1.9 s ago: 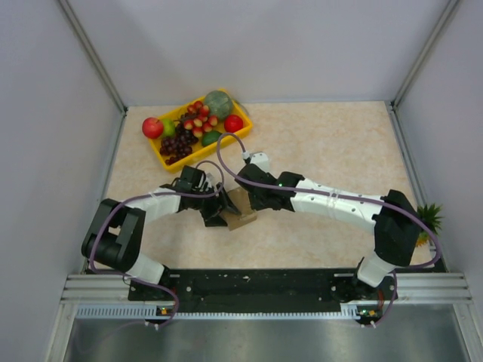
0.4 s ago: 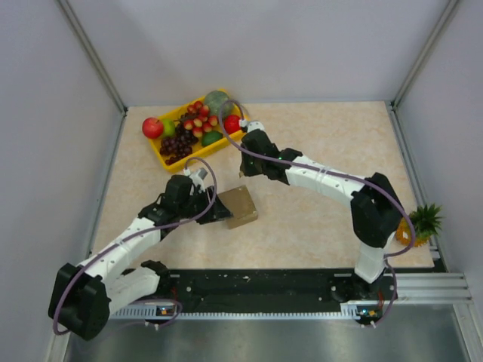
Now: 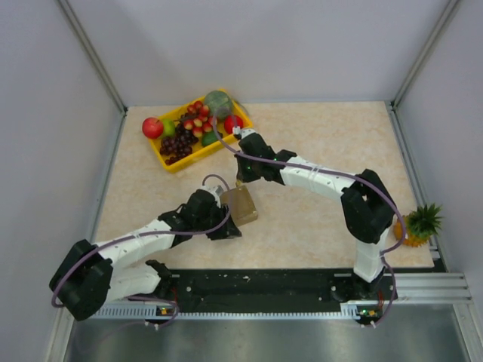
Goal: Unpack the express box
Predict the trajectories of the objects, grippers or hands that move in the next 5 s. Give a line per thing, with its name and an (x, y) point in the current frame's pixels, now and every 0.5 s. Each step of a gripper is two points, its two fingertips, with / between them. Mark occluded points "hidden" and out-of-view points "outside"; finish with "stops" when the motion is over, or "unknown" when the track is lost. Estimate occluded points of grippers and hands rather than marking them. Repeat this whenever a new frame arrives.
brown cardboard box: (239, 207) (250, 210) (255, 212) (254, 212) (255, 212) (255, 212) (257, 210) stops
yellow utility knife: (239, 179) (262, 191) (275, 211) (272, 214) (271, 202) (261, 201) (257, 199) (253, 198) (251, 198) stops
robot's left gripper: (234, 235)/(240, 233) (229, 225)/(236, 222) (234, 204)/(240, 201) (239, 186)/(246, 183) (223, 197)/(228, 196) (234, 218)/(238, 217) (230, 199)/(234, 197) (232, 197)/(241, 191) (237, 200)/(244, 196) stops
robot's right gripper: (240, 176)/(241, 176) (263, 186)/(264, 186) (274, 211)/(275, 211) (273, 212)/(274, 212) (268, 192)/(270, 192) (261, 195)/(262, 194) (259, 193)/(260, 192) (253, 192)/(254, 192) (250, 194)/(251, 193) (249, 196)/(250, 196) (249, 197)/(250, 197)

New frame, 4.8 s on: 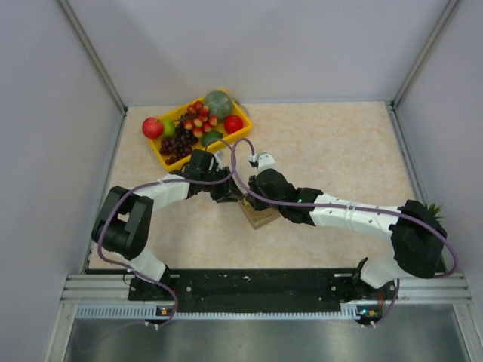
yellow utility knife: (249, 200) (250, 201) (253, 203) (258, 206) (256, 203) (253, 202) hidden hidden hidden hidden hidden
robot's right gripper: (249, 197)/(250, 196) (250, 200)/(251, 199) (252, 201)/(253, 201) (258, 204)/(259, 204) (257, 205)/(259, 205) (255, 205)/(256, 204) (243, 202)/(244, 201) (247, 199)/(248, 198) (249, 199)/(250, 199) (253, 200)/(254, 200) (256, 202)/(257, 202)

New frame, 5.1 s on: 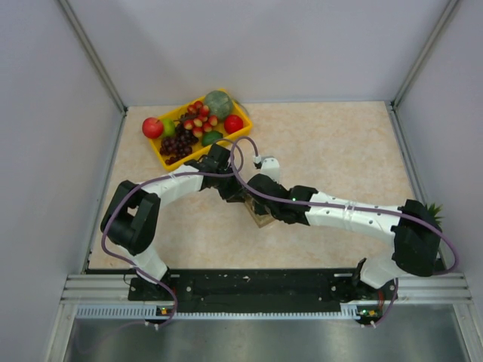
yellow utility knife: hidden hidden hidden hidden hidden (255, 204) (255, 204) (262, 208) (270, 211) (267, 207) (257, 199)
robot's right gripper: (257, 202)/(258, 202) (257, 203)/(258, 202) (256, 202)/(257, 201) (254, 202)/(255, 202) (253, 204)/(254, 204) (255, 203)/(256, 203) (255, 203)/(256, 203) (260, 205)/(261, 204) (272, 208)/(273, 208) (267, 202)/(268, 202) (256, 196)/(257, 196)

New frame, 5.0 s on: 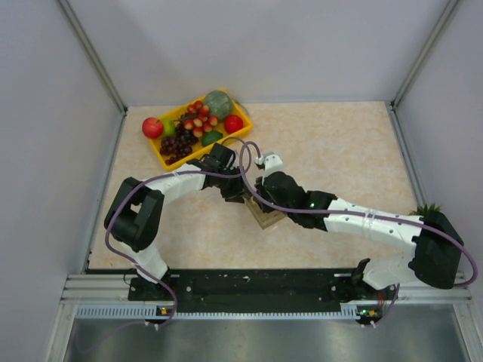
robot's left gripper: (244, 202)/(252, 199) (245, 201)/(252, 199) (245, 201)/(252, 199) (246, 201)/(251, 199) (246, 201)/(252, 199) (246, 201)/(252, 199) (246, 201)/(252, 199) (246, 201)/(252, 199) (247, 200)/(252, 199) (234, 188)/(251, 185) (266, 170)/(277, 169)
robot's right gripper: (256, 196)/(257, 196) (257, 197)/(258, 196) (257, 200)/(258, 199) (258, 202)/(259, 201) (261, 207)/(262, 207) (261, 210)/(262, 210) (264, 214)/(265, 213) (265, 215)/(266, 214) (277, 214)/(278, 213) (268, 212)/(269, 211) (255, 217)/(256, 216)

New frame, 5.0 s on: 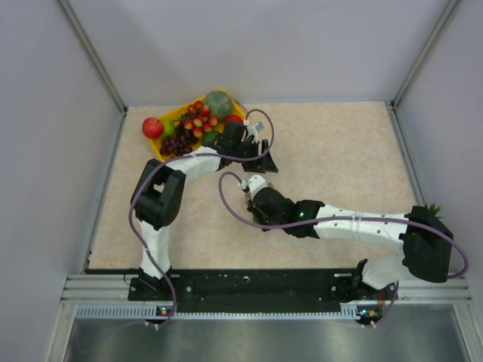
brown cardboard box: (263, 203) (276, 200) (283, 195) (284, 195) (281, 197) (276, 200) (273, 201) (269, 202) (263, 200) (256, 199) (252, 198)
yellow utility knife: hidden hidden hidden hidden hidden hidden hidden (289, 202) (280, 208) (270, 215) (265, 216)
robot's left gripper: (266, 171)/(278, 170) (264, 198)/(273, 196) (262, 206)/(270, 206) (271, 169)/(284, 172) (269, 190)/(276, 190) (255, 208)/(264, 207) (254, 204)/(258, 202) (250, 203)/(251, 202) (241, 214)/(242, 212) (218, 183)/(231, 179) (239, 177)/(251, 174)
robot's right gripper: (256, 217)/(257, 216) (279, 215)/(281, 215) (294, 205)/(295, 204) (305, 205)/(306, 205) (307, 196)/(308, 196) (295, 191)/(296, 191) (296, 194)/(297, 194) (293, 194)/(294, 194) (292, 183)/(293, 183) (277, 212)/(278, 211) (262, 213)/(264, 213)

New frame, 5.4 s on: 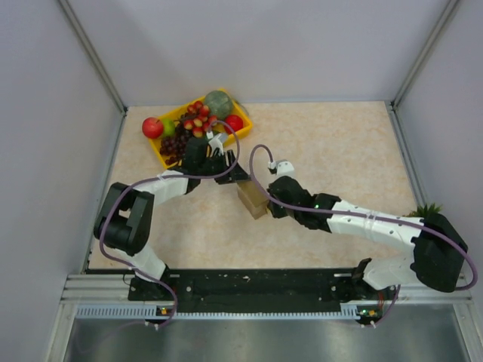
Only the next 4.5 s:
yellow utility knife: (270, 209) (274, 192) (282, 188) (289, 190) (292, 191) (290, 193) (287, 195) (285, 192) (283, 190) (281, 188)
robot's left gripper: (244, 179)/(251, 178) (234, 196)/(241, 195) (220, 185)/(239, 191) (231, 182)/(248, 198) (244, 184)/(257, 200) (246, 192)/(259, 208) (249, 194)/(259, 207) stops
robot's right gripper: (271, 203)/(272, 203) (275, 189)/(276, 189) (285, 184)/(286, 184) (295, 185)/(296, 185) (296, 187)/(297, 187) (294, 187)/(295, 187) (289, 192)/(290, 192) (286, 186)/(287, 186) stops

